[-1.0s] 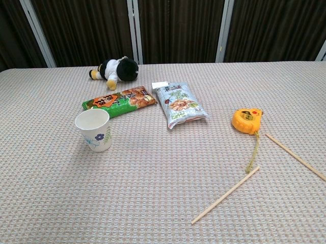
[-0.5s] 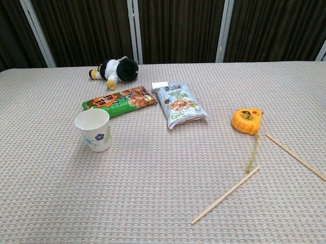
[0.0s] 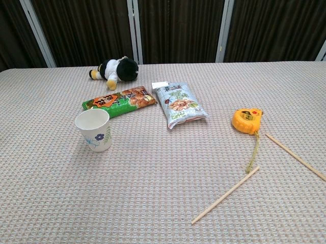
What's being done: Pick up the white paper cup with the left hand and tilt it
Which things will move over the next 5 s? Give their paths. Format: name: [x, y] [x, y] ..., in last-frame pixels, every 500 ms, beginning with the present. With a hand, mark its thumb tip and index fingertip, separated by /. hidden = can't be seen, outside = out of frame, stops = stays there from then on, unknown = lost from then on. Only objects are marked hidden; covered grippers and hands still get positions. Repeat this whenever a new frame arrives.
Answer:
white paper cup with floral print: [94, 130] [94, 130] [94, 130] [97, 130] [103, 129] [89, 131] [86, 133] [86, 133] [93, 133] [102, 136] [95, 142]
left robot hand: outside [37, 133]/[64, 88] [82, 141]/[101, 105] [95, 135]/[105, 112] [99, 131]/[104, 110] [81, 138]/[92, 109] [81, 145]/[96, 115] [91, 149]/[105, 125] [101, 145]/[106, 124] [111, 142]/[110, 118] [94, 148]/[97, 114]

